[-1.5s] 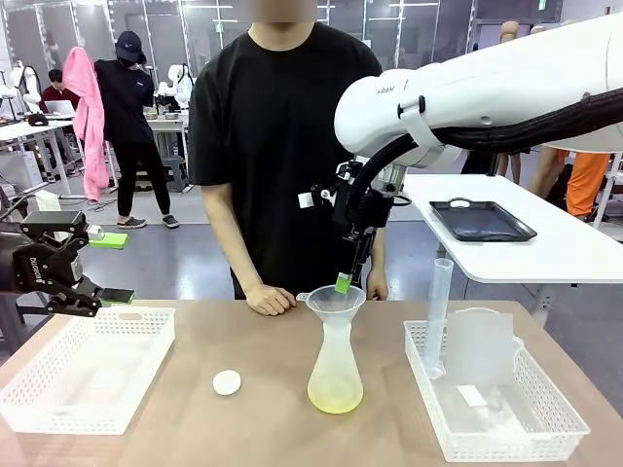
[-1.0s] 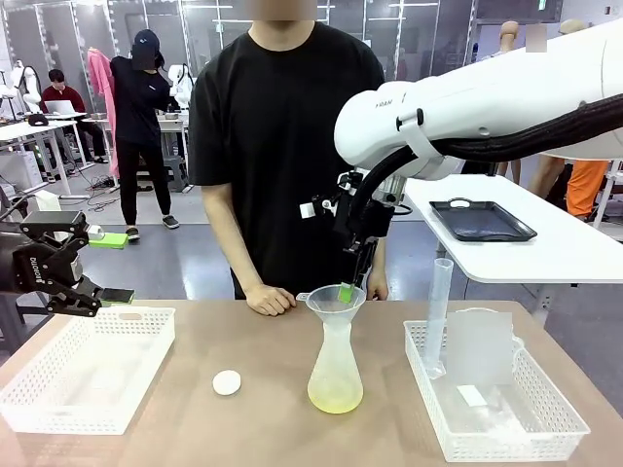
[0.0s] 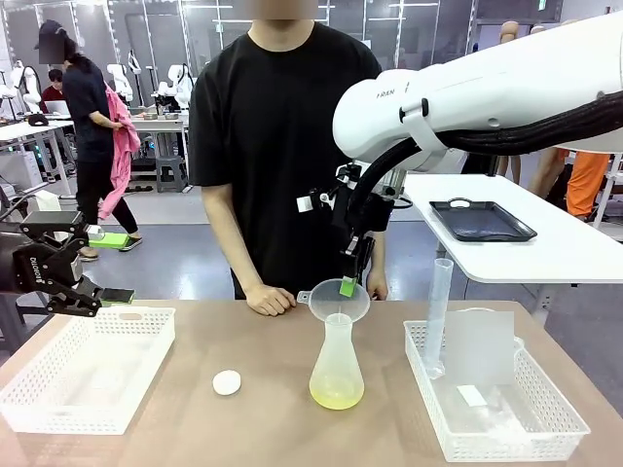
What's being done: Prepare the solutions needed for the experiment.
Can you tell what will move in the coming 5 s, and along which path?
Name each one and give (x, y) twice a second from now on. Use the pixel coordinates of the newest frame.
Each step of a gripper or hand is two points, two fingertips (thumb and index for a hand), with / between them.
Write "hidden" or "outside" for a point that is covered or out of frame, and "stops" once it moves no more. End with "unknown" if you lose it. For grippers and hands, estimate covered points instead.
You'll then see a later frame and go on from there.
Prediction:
translucent plastic funnel: (339, 306) (344, 291) (350, 276) (355, 261) (423, 270) (484, 287) (490, 294) (493, 313) (488, 337) (480, 364) (483, 393)
conical flask with yellow liquid: (337, 366) (337, 366) (337, 366) (337, 366) (337, 366) (337, 366) (337, 366) (335, 364) (324, 355) (313, 321) (307, 303)
hand on the left: (295, 304)/(288, 307) (295, 304)/(288, 307) (295, 304)/(288, 307) (295, 304)/(288, 307) (295, 304)/(288, 307) (295, 303)/(289, 308) (305, 302)/(300, 317) (334, 311)/(329, 339) (322, 306)/(323, 334) (303, 273)/(311, 296) (285, 268)/(285, 295)
hand on the right: (370, 298)/(379, 302) (369, 298)/(378, 302) (369, 298)/(377, 302) (368, 298)/(377, 302) (367, 298)/(376, 302) (367, 298)/(376, 302) (367, 297)/(375, 301) (369, 291)/(370, 299) (371, 289)/(373, 297) (370, 283)/(373, 294) (345, 271)/(346, 287)
robot's right gripper: (347, 292)/(346, 293) (348, 289)/(347, 290) (348, 271)/(347, 272) (363, 242)/(363, 243) (409, 244)/(409, 244) (488, 274)/(488, 275) (486, 275)/(486, 276) (501, 305)/(501, 305) (498, 328)/(497, 327) (493, 336)/(491, 336) (500, 337)/(488, 335)

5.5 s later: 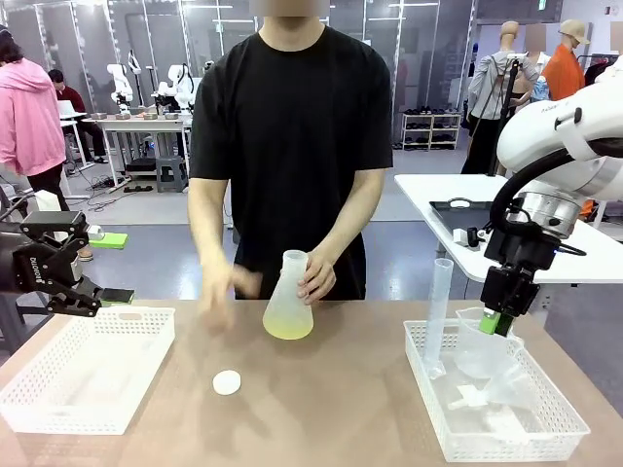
conical flask with yellow liquid: (290, 299) (304, 296) (290, 301) (288, 298) (293, 295) (295, 294) (290, 296) (284, 325) (277, 361) (275, 369) (275, 369)
white screw cap: (227, 382) (247, 328) (287, 255) (283, 254) (287, 254) (291, 253) (290, 252) (283, 281) (274, 318) (273, 325) (273, 325)
hand on the left: (256, 290)/(223, 328) (256, 312)/(240, 337) (284, 247)/(282, 259) (288, 247)/(274, 258) (295, 239)/(277, 252) (294, 232)/(281, 248) (300, 242)/(281, 259) (295, 273)/(274, 291) (287, 308)/(265, 329) (269, 303)/(266, 311) (271, 310)/(264, 322)
hand on the right: (302, 260)/(300, 283) (310, 258)/(308, 280) (297, 263)/(291, 285) (294, 259)/(287, 280) (298, 258)/(293, 277) (301, 255)/(298, 276) (300, 253)/(297, 275) (326, 265)/(323, 280) (358, 279)/(356, 287) (353, 282)/(353, 288) (352, 277)/(356, 284)
robot's right gripper: (500, 335)/(486, 332) (500, 335)/(486, 332) (500, 335)/(486, 332) (499, 335)/(485, 332) (499, 296)/(485, 298) (488, 268)/(475, 265) (483, 266)/(472, 259) (497, 307)/(480, 288) (492, 292)/(484, 248) (488, 289)/(484, 234) (489, 290)/(485, 235)

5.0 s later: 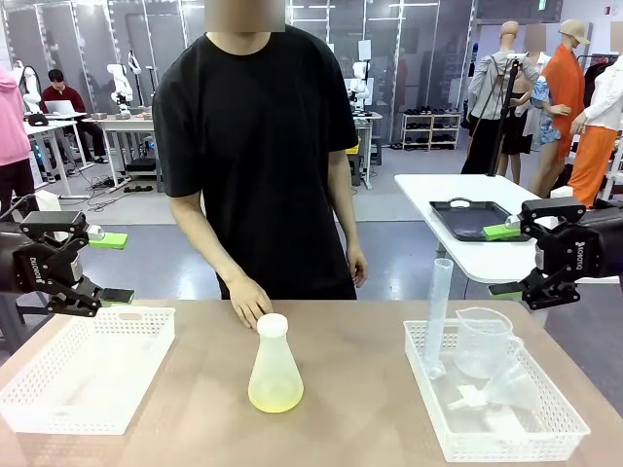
translucent plastic funnel: (505, 389) (505, 389) (505, 389) (505, 389) (501, 385) (466, 299) (466, 236) (481, 207) (492, 209) stops
white perforated basket: (492, 391) (492, 391) (492, 391) (492, 391) (486, 386) (457, 298) (456, 234) (471, 209) (481, 211) stops
plastic graduated cylinder: (437, 319) (437, 319) (437, 319) (437, 319) (432, 315) (431, 247) (429, 202) (446, 183) (458, 186) stops
clear measuring jug: (484, 343) (484, 343) (484, 343) (484, 343) (482, 340) (468, 271) (458, 219) (470, 198) (478, 200) stops
hand on the left: (271, 310)/(264, 322) (280, 311)/(266, 321) (335, 310)/(336, 327) (465, 376)/(465, 393) (490, 408)/(497, 431) (448, 296)/(450, 309) (465, 240)/(461, 250) (484, 214)/(481, 222) (494, 220)/(493, 228) (491, 239)/(497, 247) (491, 247)/(499, 255)
hand on the right: (352, 277)/(356, 284) (361, 275)/(363, 282) (382, 267)/(379, 274) (417, 280)/(407, 288) (438, 309)/(452, 314) (434, 247)/(445, 258) (434, 202)/(442, 214) (447, 183)/(454, 192) (454, 188)/(459, 197) (442, 195)/(446, 203) (437, 198)/(441, 205)
robot's left gripper: (128, 244)/(134, 295) (128, 244)/(134, 295) (128, 244)/(134, 295) (138, 229)/(153, 270) (173, 227)/(194, 246) (170, 229)/(191, 248) (194, 229)/(219, 224) (232, 270)/(257, 240) (235, 269)/(260, 240) (271, 289)/(291, 260) (270, 315)/(293, 288)

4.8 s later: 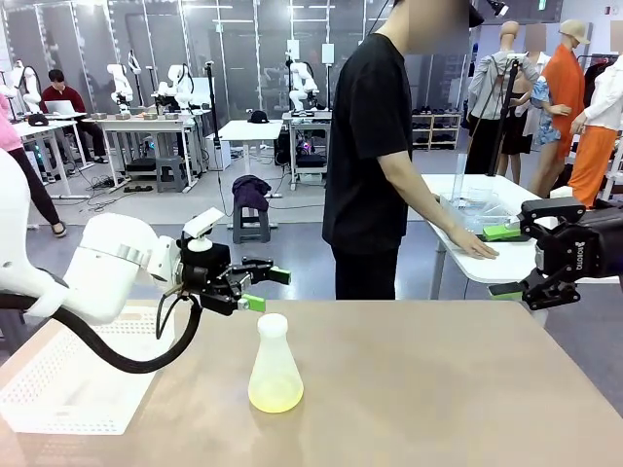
conical flask with yellow liquid: (275, 369) (275, 369) (275, 369) (275, 369) (275, 369) (275, 369) (275, 369) (274, 370) (274, 363) (274, 339) (234, 284)
white screw cap: (273, 325) (273, 325) (273, 325) (273, 325) (273, 325) (272, 325) (272, 325) (272, 325) (273, 317) (275, 289) (233, 232)
robot's left gripper: (272, 306)/(294, 278) (269, 322)/(293, 296) (269, 335)/(293, 309) (268, 348)/(294, 323) (268, 349)/(294, 323) (273, 362)/(299, 337) (288, 362)/(308, 341) (298, 354)/(305, 347) (302, 346)/(303, 345) (305, 321)/(311, 316) (263, 258)/(270, 253)

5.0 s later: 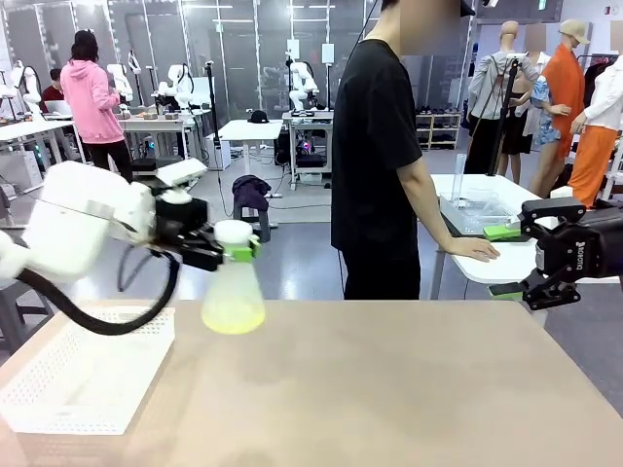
conical flask with yellow liquid: (234, 284) (153, 292) (72, 301) (76, 330) (85, 346) (93, 357) (98, 360) stops
white screw cap: (233, 232) (144, 242) (55, 253) (59, 286) (70, 302) (79, 314) (84, 317) stops
robot's left gripper: (263, 258)/(270, 253) (146, 234)/(152, 228) (93, 271)/(97, 264) (94, 302)/(98, 294) (103, 322)/(106, 315) (110, 331)/(114, 324) (108, 342)/(118, 323) (99, 346)/(115, 317) (91, 349)/(108, 318) stops

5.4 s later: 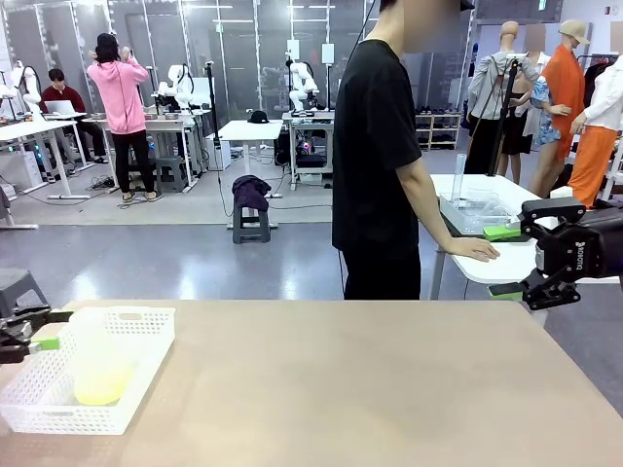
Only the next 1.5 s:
robot's left gripper: (60, 348)/(75, 319) (13, 310)/(39, 295) (3, 250)/(40, 268) (26, 226)/(58, 265)

